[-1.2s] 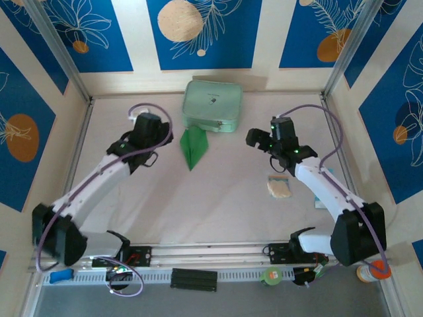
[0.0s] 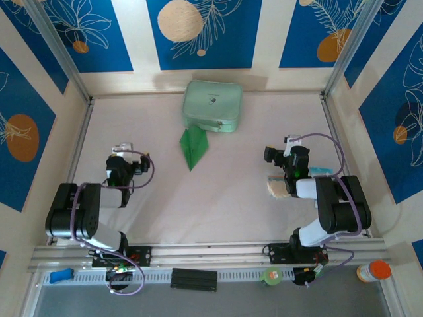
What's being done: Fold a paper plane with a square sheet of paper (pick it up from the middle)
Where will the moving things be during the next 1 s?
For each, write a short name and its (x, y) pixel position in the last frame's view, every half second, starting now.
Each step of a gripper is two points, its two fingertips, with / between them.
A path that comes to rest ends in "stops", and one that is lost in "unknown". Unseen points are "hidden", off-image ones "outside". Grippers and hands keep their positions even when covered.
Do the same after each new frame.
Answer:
robot's left gripper: (121, 154)/(143, 153) (124, 151)/(147, 152) (129, 149)/(151, 152)

